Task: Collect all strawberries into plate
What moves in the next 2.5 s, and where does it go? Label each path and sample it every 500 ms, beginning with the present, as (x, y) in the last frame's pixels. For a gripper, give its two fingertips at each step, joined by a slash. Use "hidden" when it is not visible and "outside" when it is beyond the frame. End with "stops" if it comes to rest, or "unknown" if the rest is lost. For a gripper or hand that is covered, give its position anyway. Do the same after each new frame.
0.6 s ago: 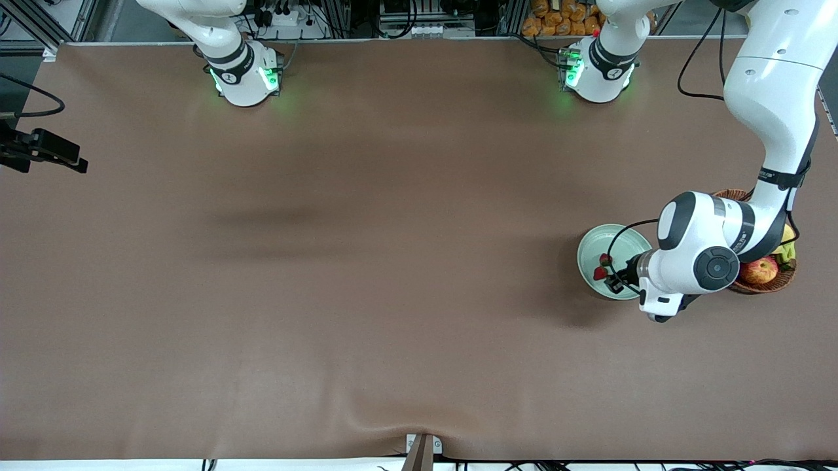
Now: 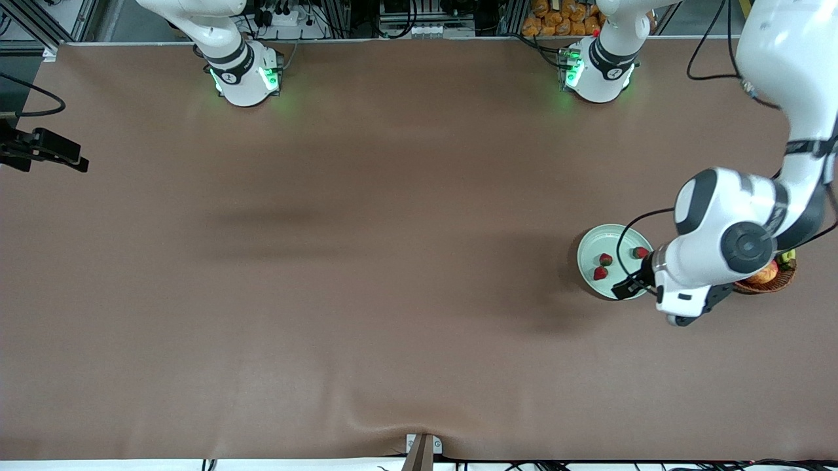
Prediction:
robot's left gripper: (618, 289)/(648, 266) (654, 267)/(695, 247) (673, 222)/(727, 209) (728, 211)/(784, 207) (711, 171)/(768, 170) (706, 150)/(758, 147)

